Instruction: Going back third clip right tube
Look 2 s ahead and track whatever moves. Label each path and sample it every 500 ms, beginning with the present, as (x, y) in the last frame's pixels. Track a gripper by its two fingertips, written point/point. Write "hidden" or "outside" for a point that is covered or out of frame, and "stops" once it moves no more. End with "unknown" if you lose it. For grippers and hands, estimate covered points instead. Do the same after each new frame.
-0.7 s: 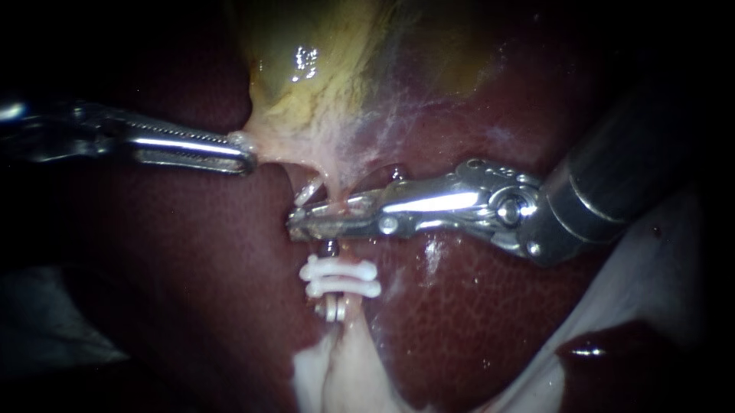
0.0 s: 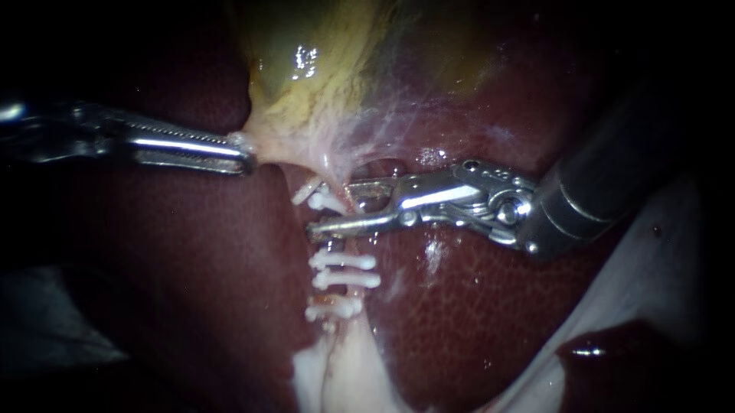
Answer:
right gripper: (320, 190)/(309, 231) (333, 186)/(319, 226) (345, 197)/(340, 250) (412, 184)/(413, 250) (438, 190)/(441, 263)

